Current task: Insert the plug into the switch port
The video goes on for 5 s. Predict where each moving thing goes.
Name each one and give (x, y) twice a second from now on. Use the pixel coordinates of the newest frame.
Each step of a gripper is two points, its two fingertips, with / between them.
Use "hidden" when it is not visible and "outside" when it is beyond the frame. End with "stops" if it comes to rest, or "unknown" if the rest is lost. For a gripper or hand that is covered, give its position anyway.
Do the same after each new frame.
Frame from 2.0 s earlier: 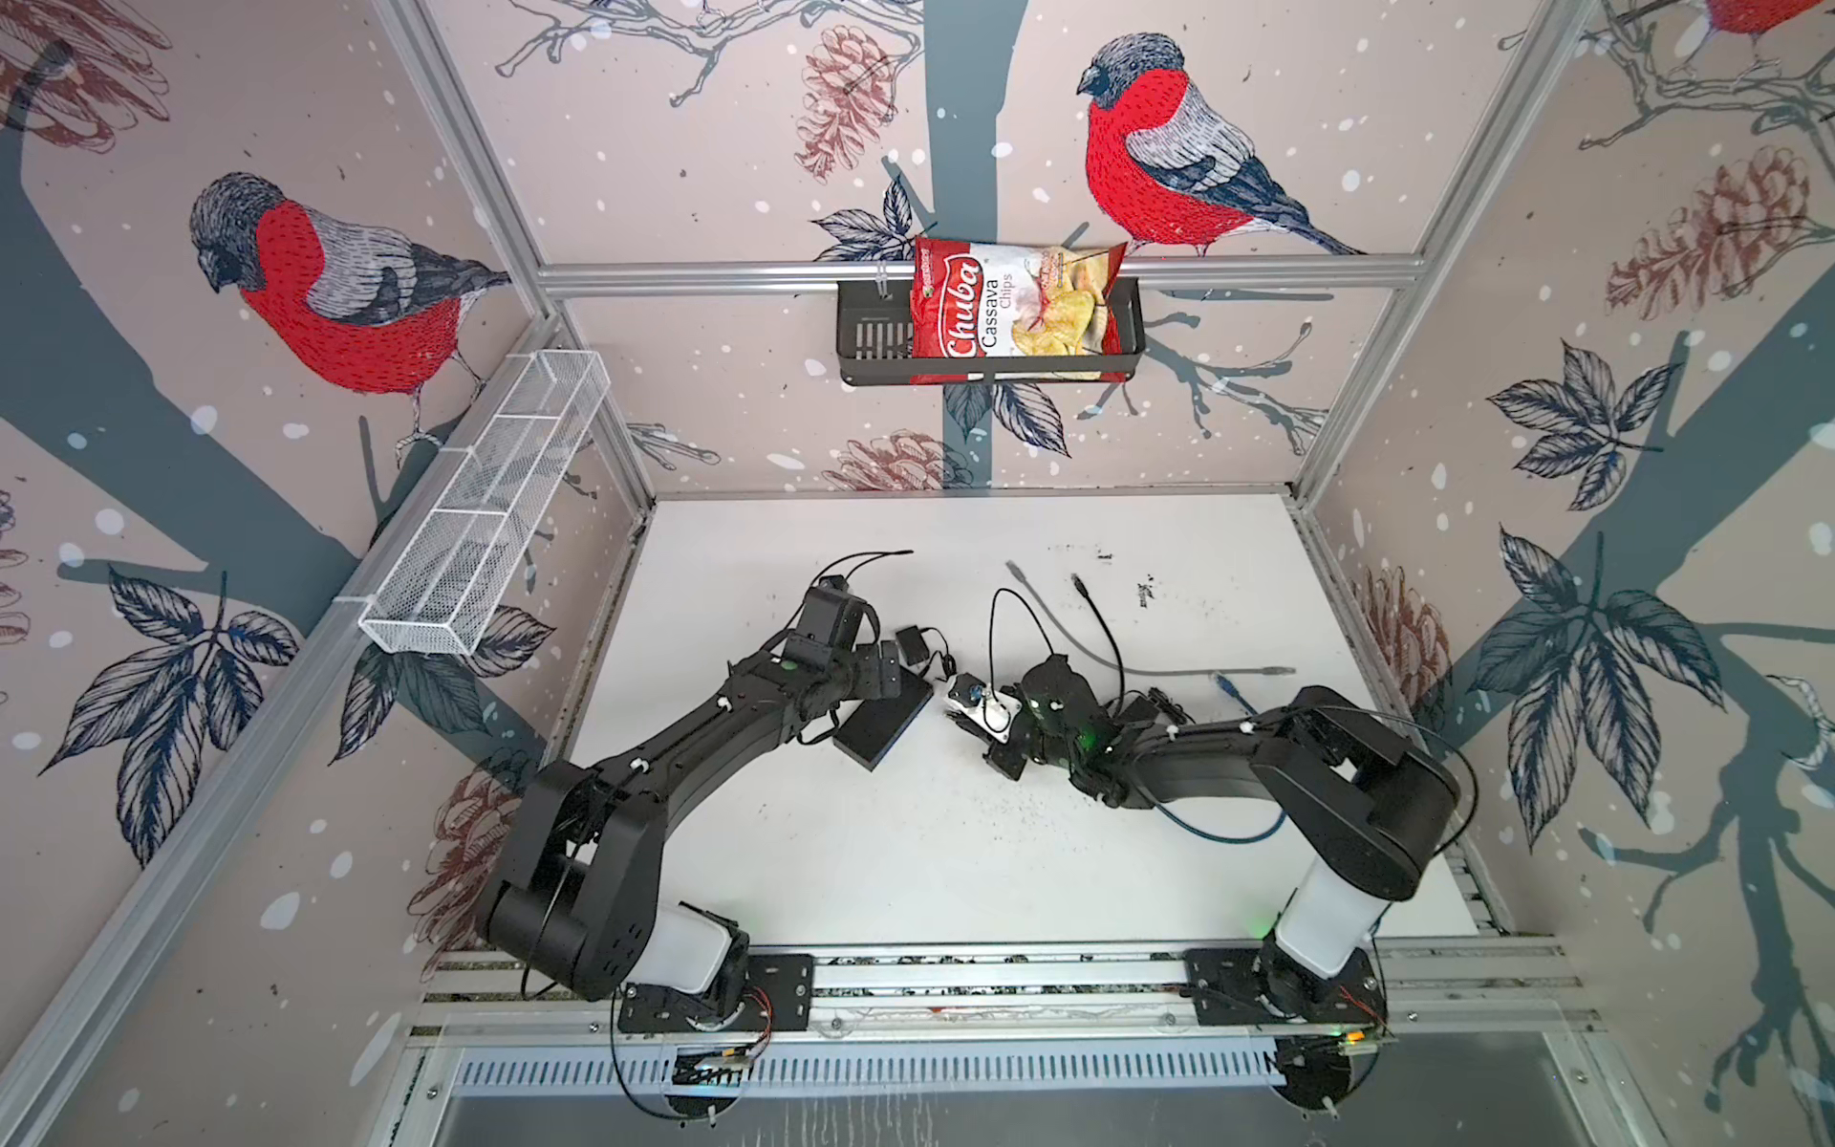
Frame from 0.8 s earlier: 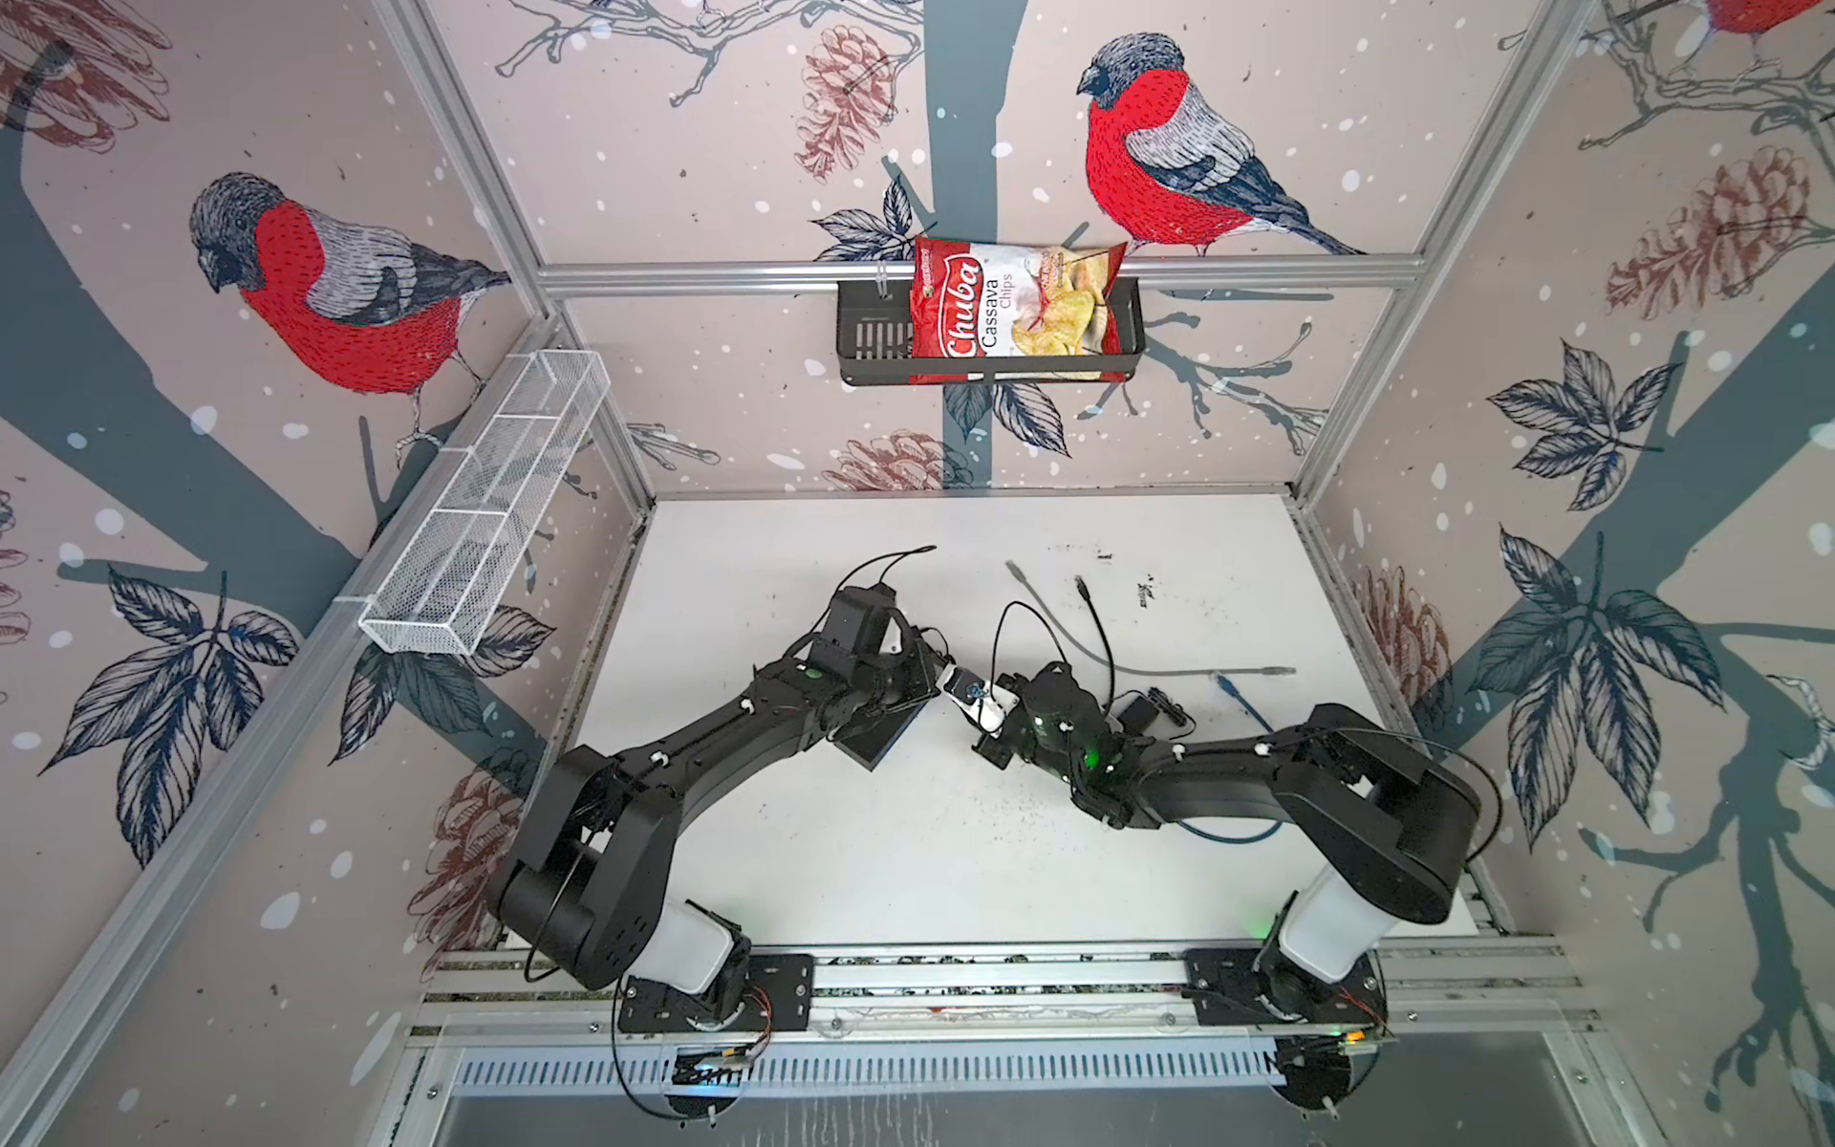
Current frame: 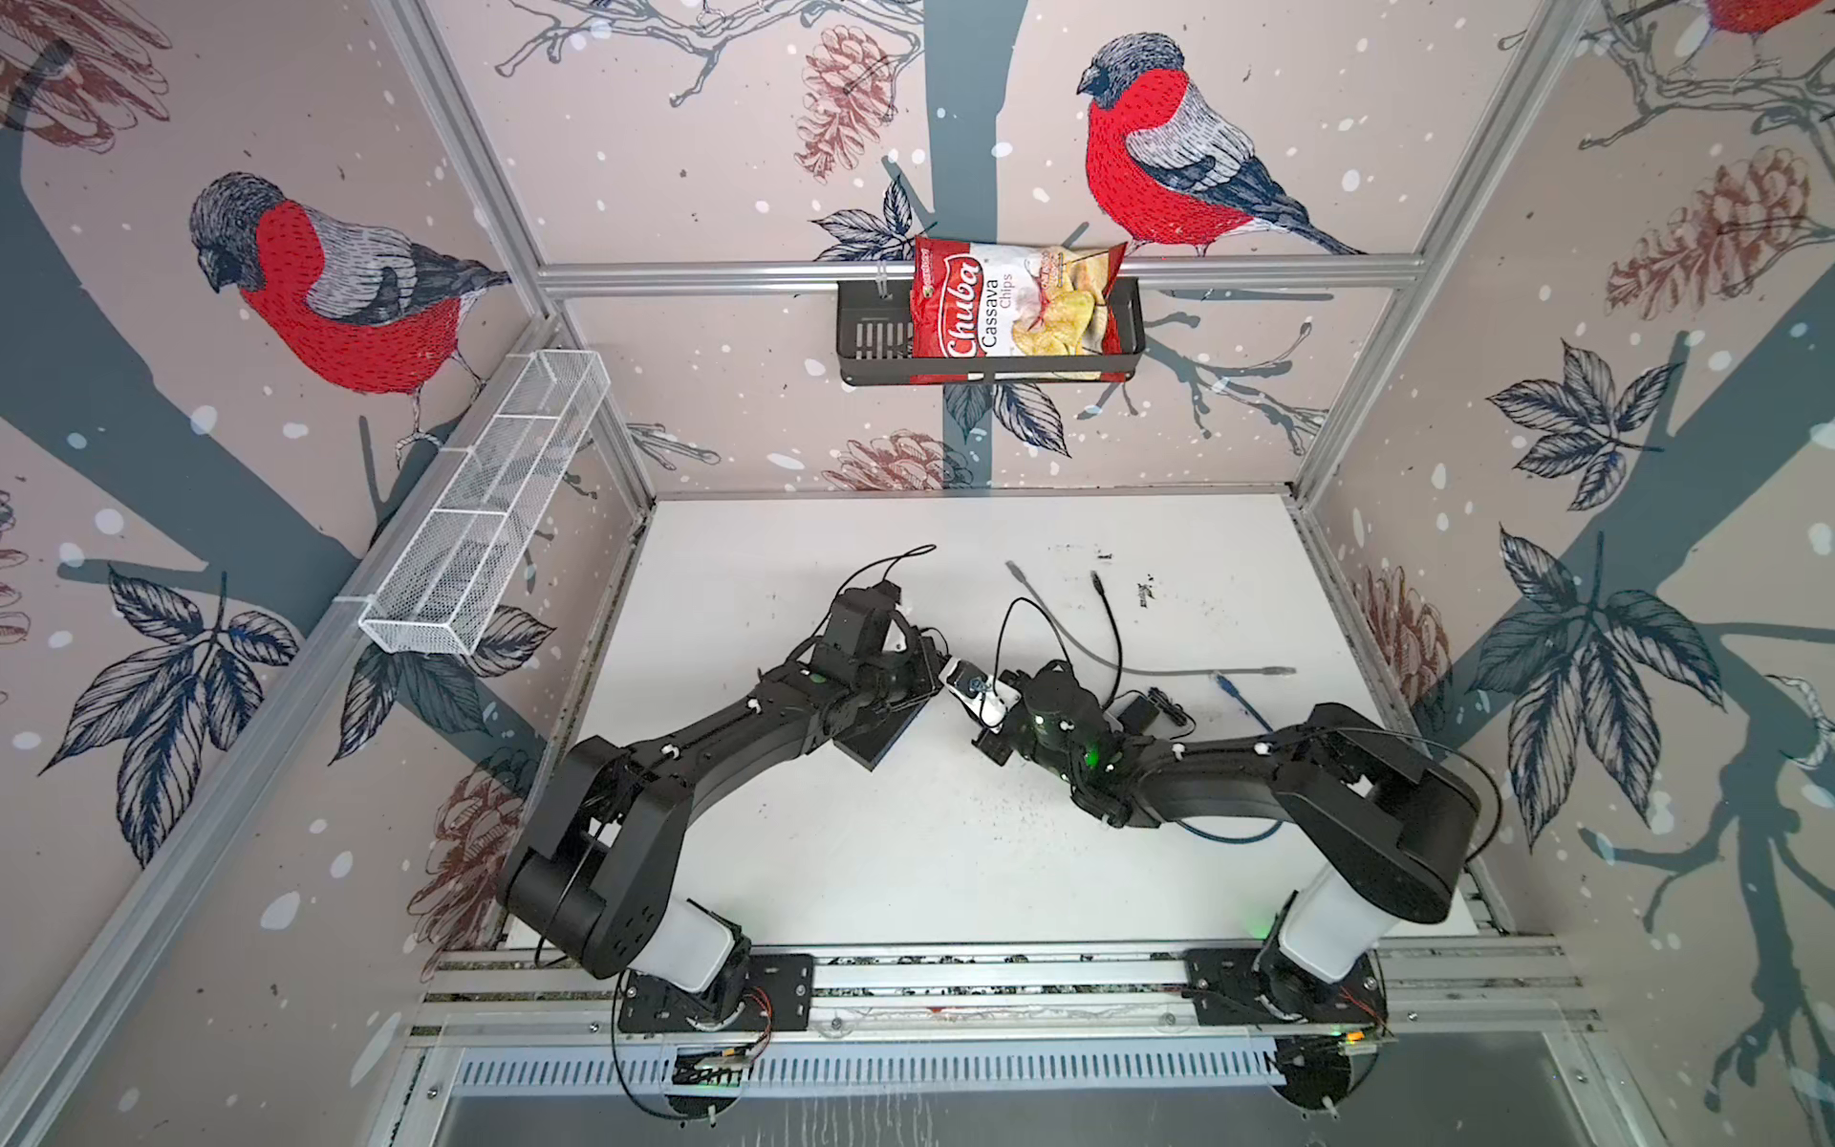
robot's left gripper: (949, 669)/(953, 668) (950, 667)/(955, 665) (963, 668)/(967, 668) (971, 663)/(975, 664) (971, 662)/(975, 663) (969, 661)/(974, 662) (923, 650)/(976, 655) (860, 671)/(918, 664) (831, 698)/(889, 684) (834, 689)/(889, 673) (855, 677)/(904, 664)
robot's right gripper: (953, 690)/(957, 684) (956, 686)/(960, 680) (971, 690)/(981, 672) (970, 703)/(980, 685) (968, 688)/(977, 674) (965, 684)/(970, 676) (968, 686)/(972, 681) (954, 709)/(958, 703) (943, 740)/(947, 735) (930, 723)/(934, 718) (927, 723)/(931, 718)

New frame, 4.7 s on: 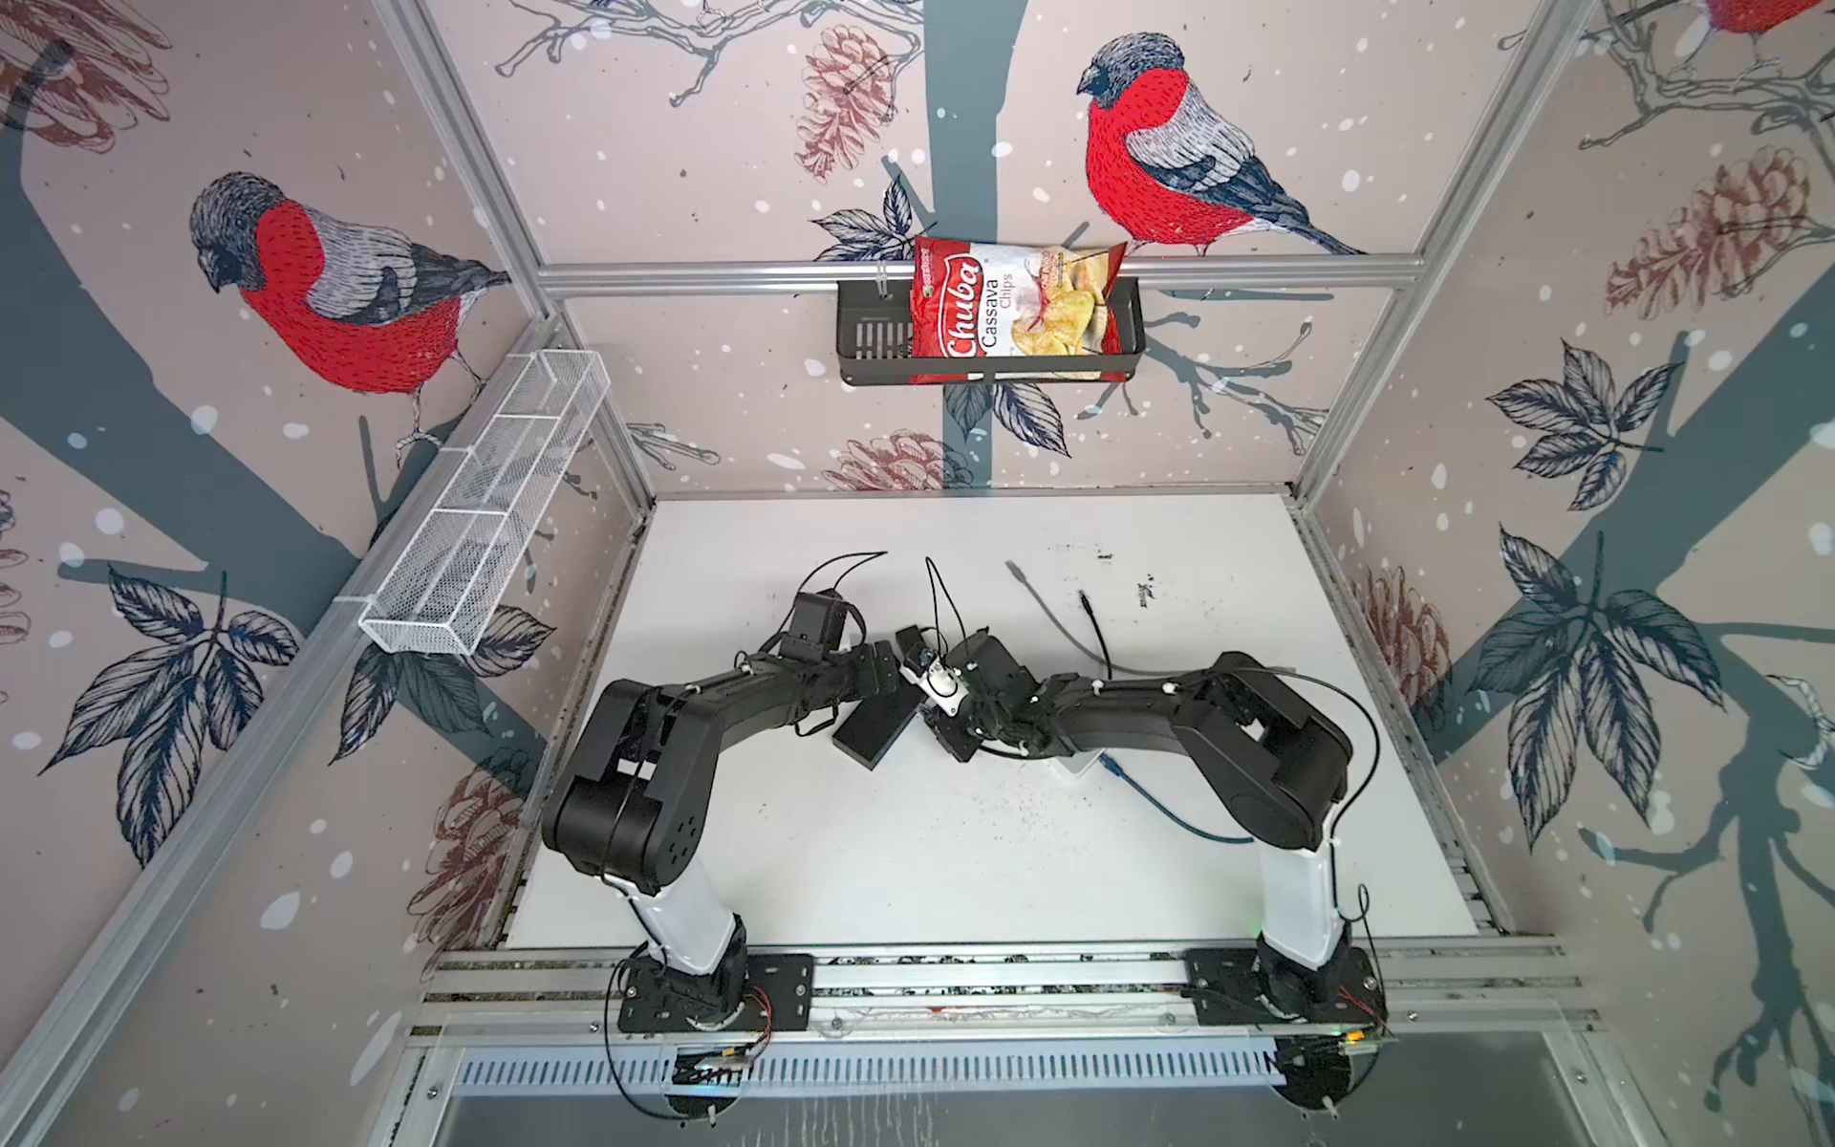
robot's left gripper: (844, 681)/(897, 667) (865, 675)/(910, 662) (870, 676)/(910, 664) (864, 685)/(902, 672) (863, 683)/(902, 671) (843, 665)/(883, 651) (826, 681)/(857, 673) (845, 683)/(863, 678) stops

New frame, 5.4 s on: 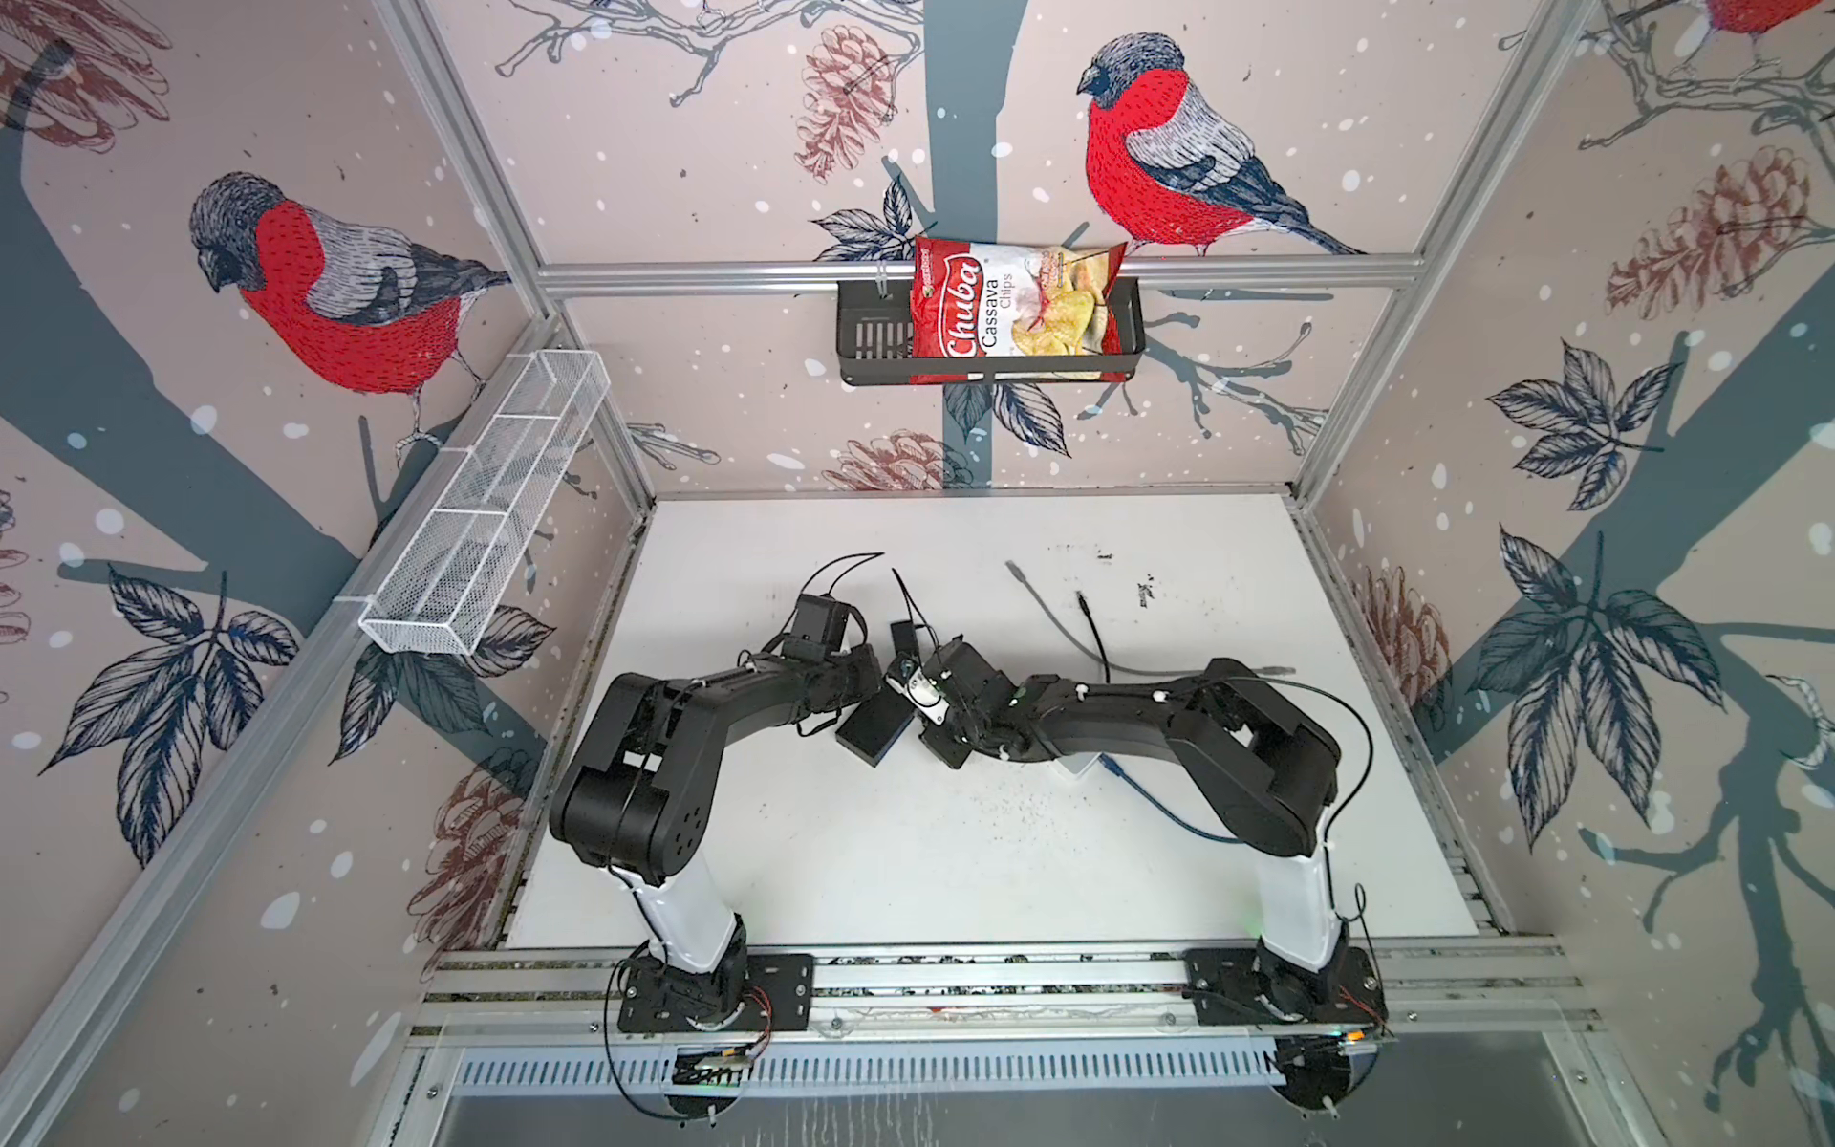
robot's left gripper: (868, 680)/(877, 677) (870, 685)/(878, 683) (872, 687)/(879, 684) (873, 688)/(880, 686) (871, 688)/(878, 686) (873, 681)/(879, 679) (877, 676)/(883, 674) (864, 649)/(901, 638) (910, 668)/(939, 660) (935, 663)/(942, 660) (939, 662)/(944, 660)
robot's right gripper: (928, 725)/(931, 720) (929, 734)/(933, 728) (936, 742)/(940, 737) (927, 744)/(930, 738) (926, 745)/(929, 739) (926, 740)/(929, 734) (928, 739)/(932, 734) (944, 701)/(948, 696) (935, 682)/(940, 676) stops

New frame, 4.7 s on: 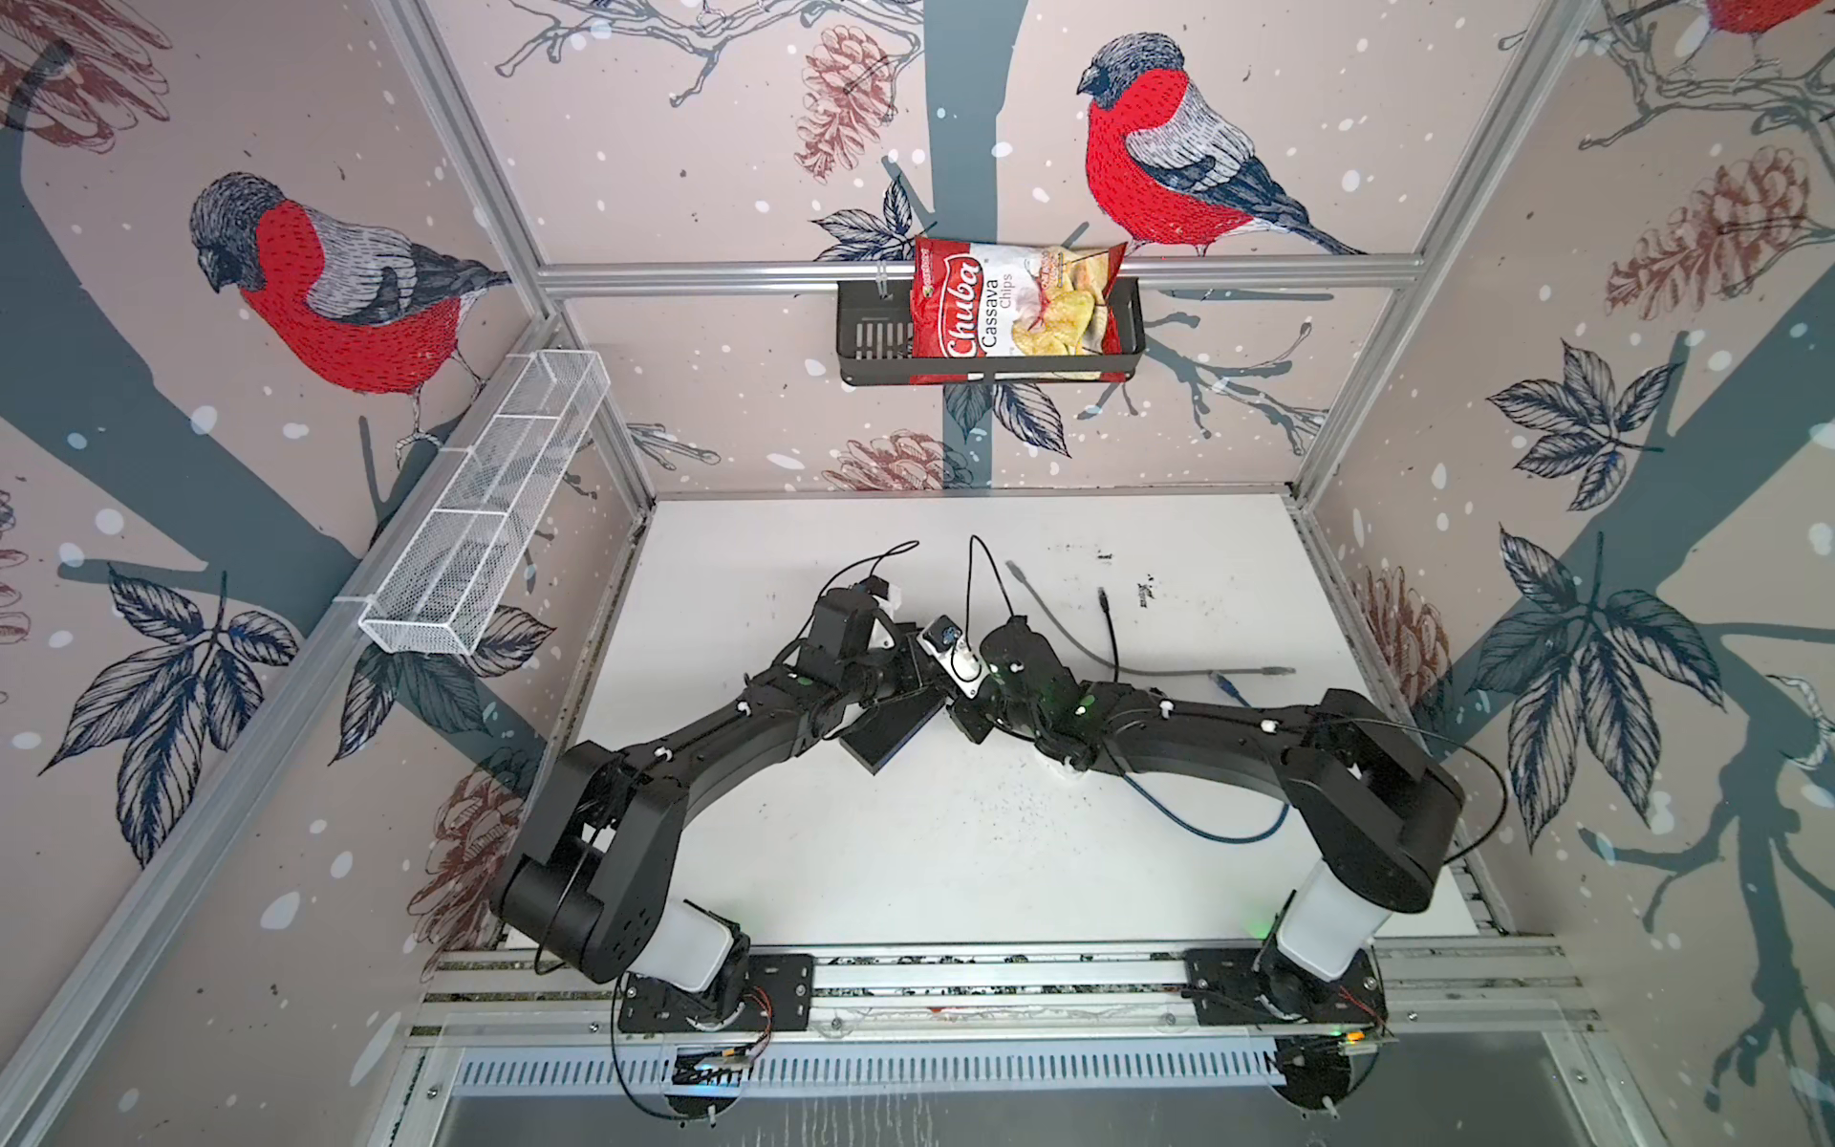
robot's left gripper: (940, 662)/(943, 660) (943, 662)/(947, 661) (947, 662)/(951, 660) (947, 658)/(952, 657) (947, 657)/(951, 656) (947, 658)/(951, 656) (946, 657)/(951, 656) (938, 659)/(959, 653) (863, 656)/(912, 639) (859, 685)/(902, 673) (869, 688)/(908, 677)
robot's right gripper: (936, 681)/(940, 676) (943, 694)/(952, 681) (954, 694)/(963, 680) (949, 683)/(958, 671) (950, 685)/(957, 675) (948, 684)/(955, 673) (947, 686)/(954, 677) (949, 684)/(952, 678) (952, 716)/(956, 710) (947, 752)/(951, 745) (936, 742)/(940, 736)

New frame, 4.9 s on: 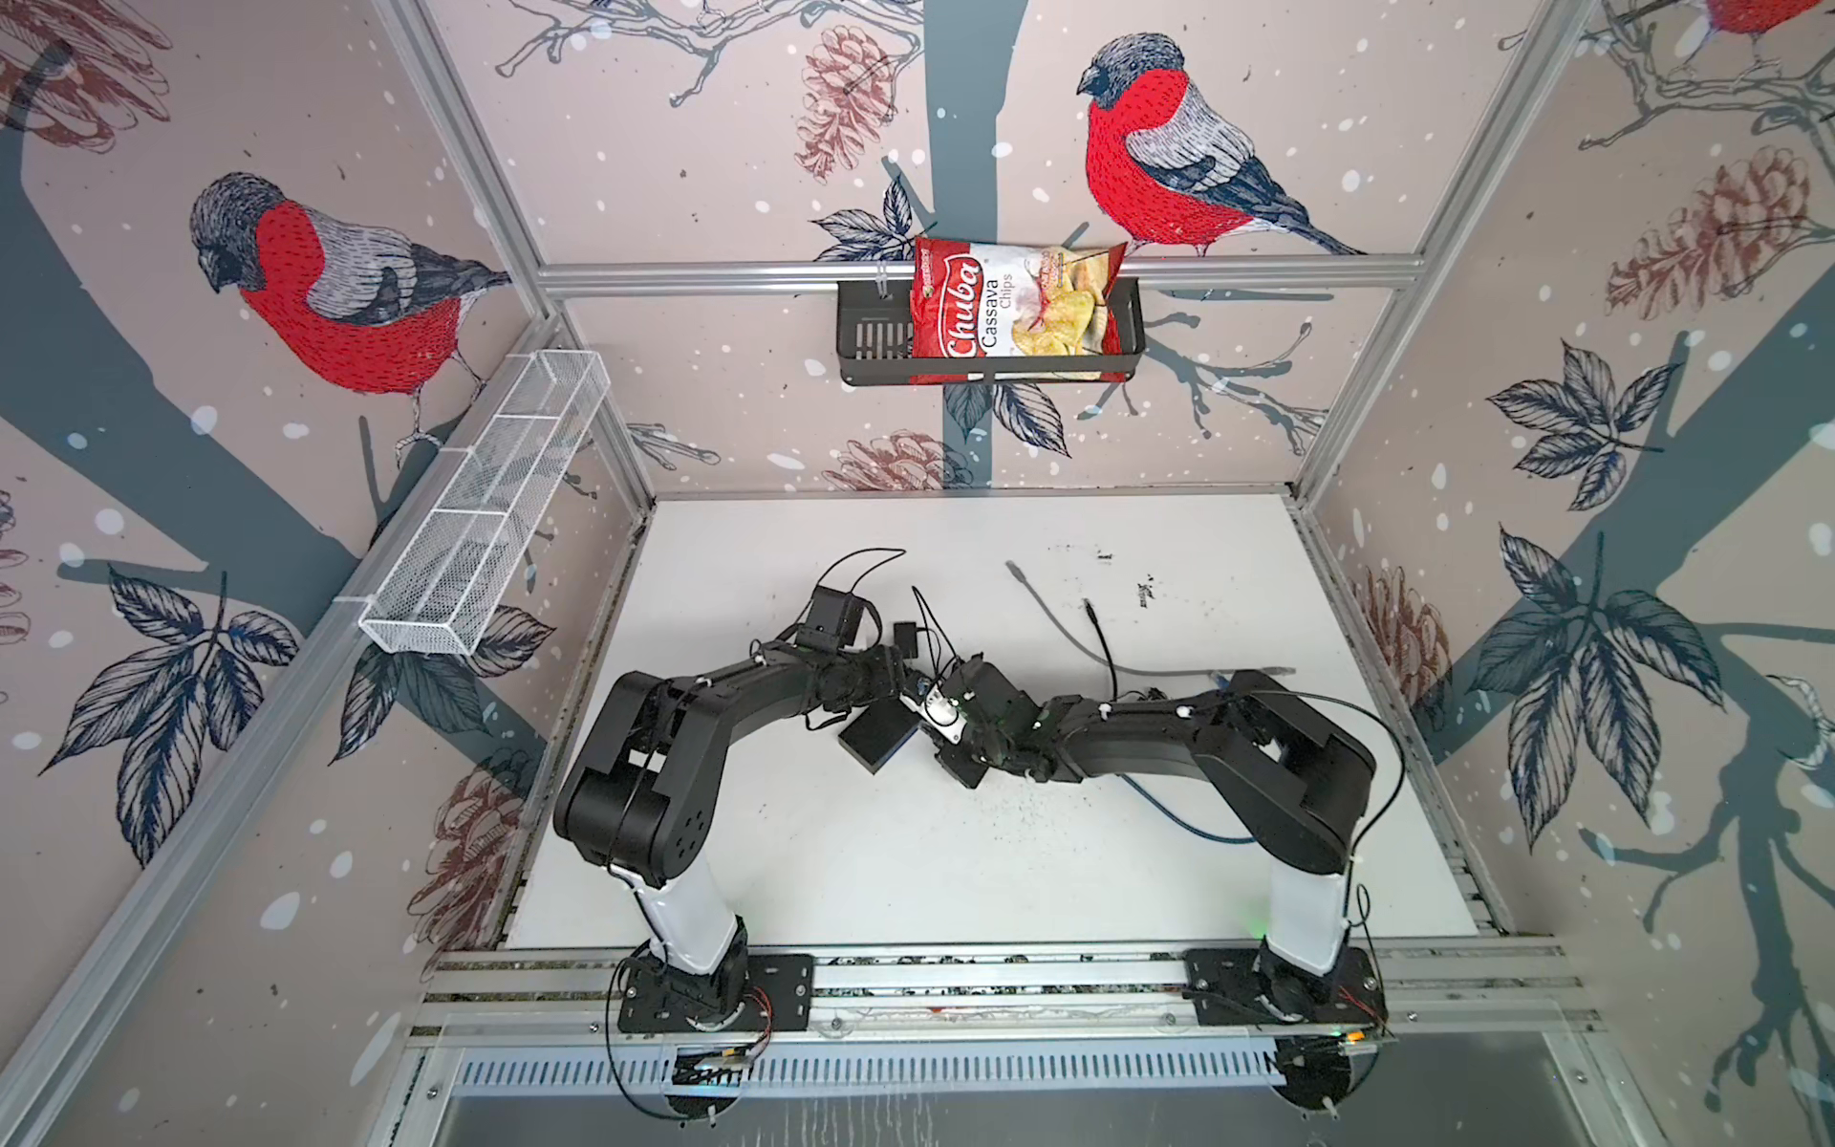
robot's left gripper: (868, 687)/(907, 676) (870, 688)/(906, 678) (873, 687)/(908, 677) (875, 676)/(909, 667) (885, 669)/(916, 662) (882, 668)/(914, 660) (884, 657)/(915, 650) (859, 649)/(891, 642) (865, 649)/(897, 644) stops
robot's right gripper: (937, 743)/(941, 737) (935, 738)/(939, 732) (934, 730)/(939, 724) (935, 723)/(939, 718) (939, 718)/(943, 713) (941, 716)/(945, 711) (939, 714)/(943, 709) (945, 699)/(949, 693) (952, 704)/(956, 699) (951, 707)/(955, 701) (944, 719)/(948, 713)

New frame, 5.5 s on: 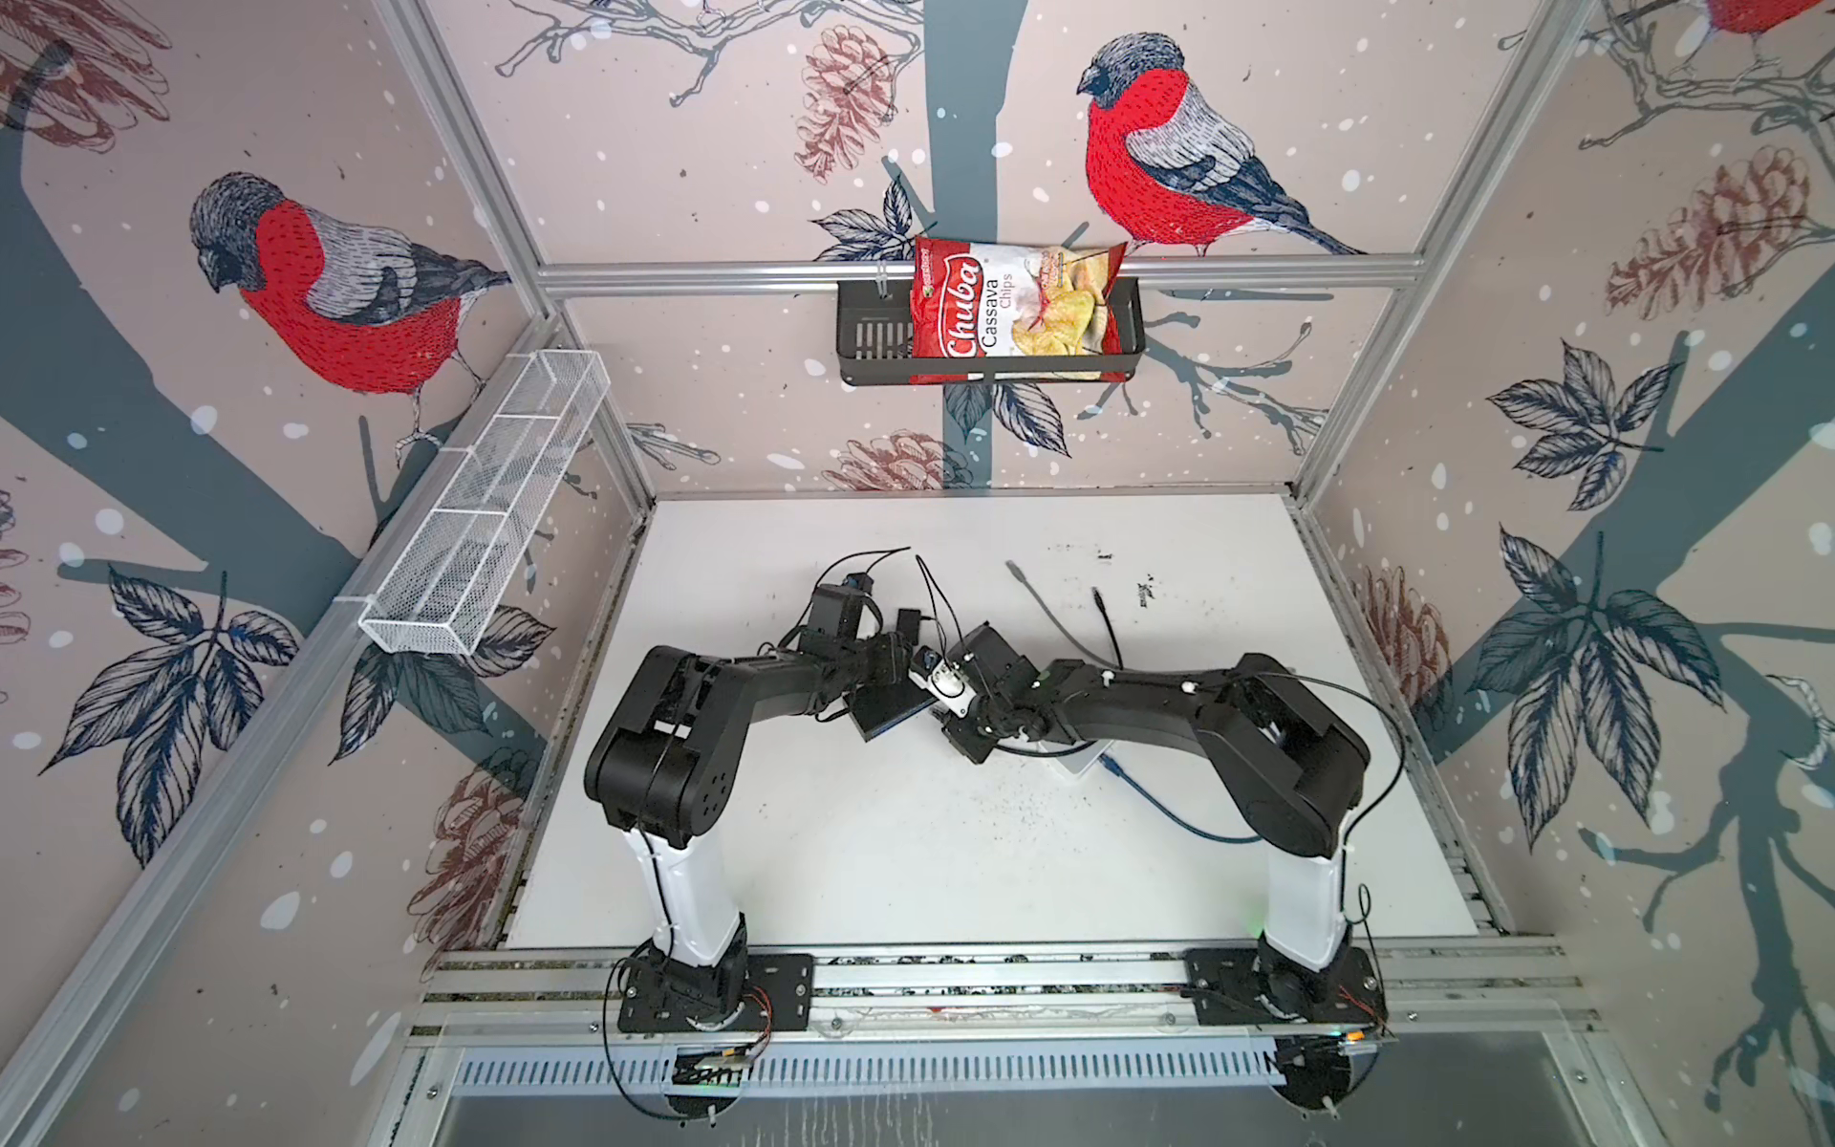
robot's right gripper: (947, 728)/(952, 723) (938, 724)/(941, 719) (940, 723)/(945, 718) (945, 716)/(949, 711) (944, 714)/(948, 709) (941, 708)/(945, 703) (944, 700)/(949, 695) (942, 696)/(946, 691) (938, 693)/(945, 685) (932, 697)/(942, 681) (964, 664)/(976, 650)

